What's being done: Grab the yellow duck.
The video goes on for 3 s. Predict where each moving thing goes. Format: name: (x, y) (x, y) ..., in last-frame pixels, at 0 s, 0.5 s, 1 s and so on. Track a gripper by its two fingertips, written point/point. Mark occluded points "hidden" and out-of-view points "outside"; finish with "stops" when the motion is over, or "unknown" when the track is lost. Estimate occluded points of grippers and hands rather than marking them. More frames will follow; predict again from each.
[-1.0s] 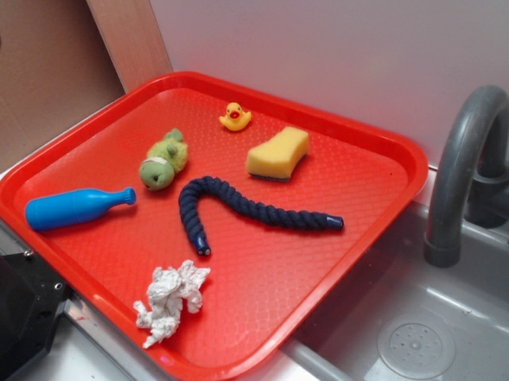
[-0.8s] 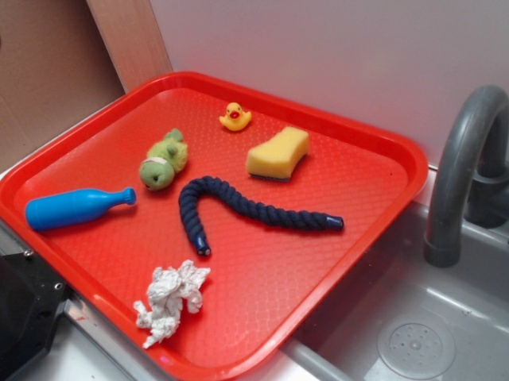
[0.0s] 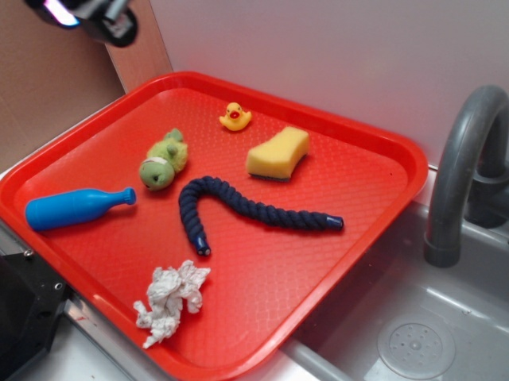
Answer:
yellow rubber duck: (235, 117) (235, 117) (235, 117) (235, 117) (247, 118) (208, 92) (165, 54)
robot's right gripper: (84, 21)/(125, 33) (155, 39)/(198, 62) (187, 77)/(229, 96) (217, 95)/(259, 108) (243, 118)/(273, 127) (205, 91)/(237, 100) (154, 49)/(192, 62)

